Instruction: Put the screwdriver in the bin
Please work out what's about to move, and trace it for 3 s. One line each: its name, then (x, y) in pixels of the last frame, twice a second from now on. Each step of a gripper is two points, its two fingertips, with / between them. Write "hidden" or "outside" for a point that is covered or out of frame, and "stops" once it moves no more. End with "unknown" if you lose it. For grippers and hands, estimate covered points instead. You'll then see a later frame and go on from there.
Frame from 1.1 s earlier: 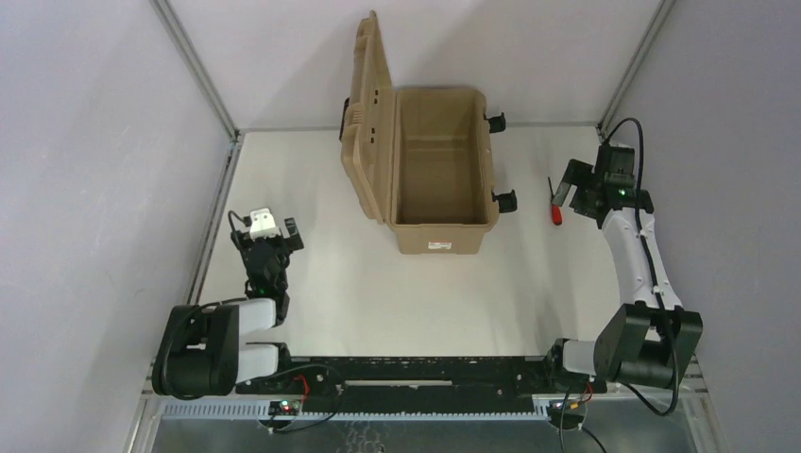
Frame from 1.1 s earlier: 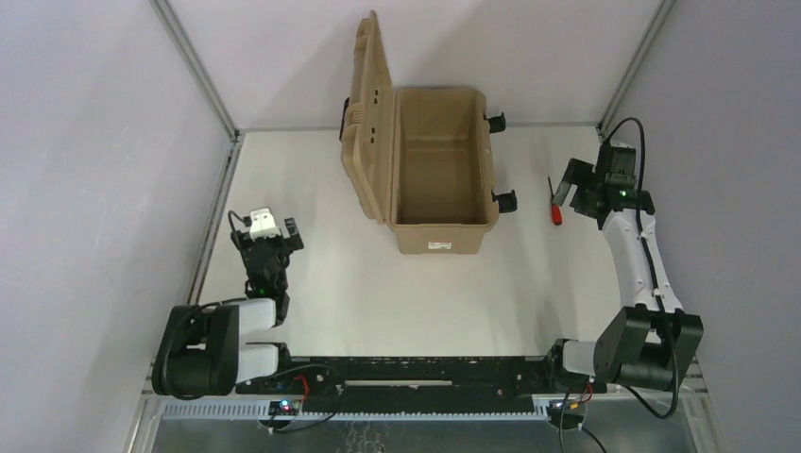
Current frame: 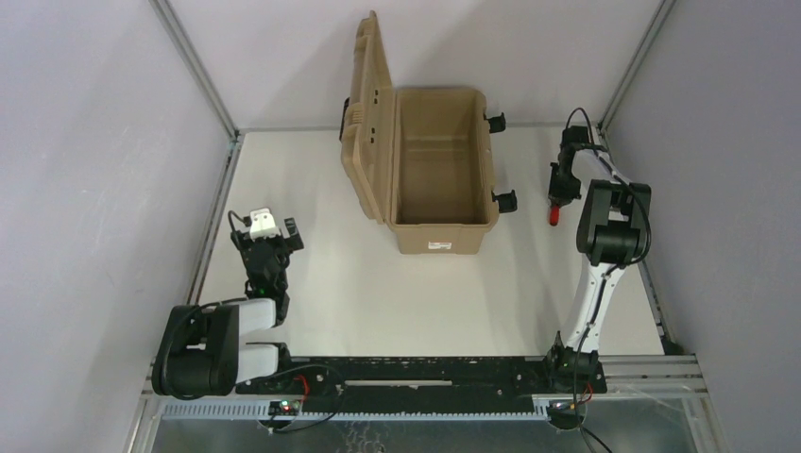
red-handled screwdriver: (556, 203) (558, 174) (510, 146) (440, 163) (436, 192) stops
right gripper: (552, 204)/(559, 205) (553, 174)/(562, 175) (506, 144)/(515, 145) (436, 162)/(445, 162) (441, 178)/(454, 178) (487, 139)/(509, 143) (577, 153)/(597, 159)

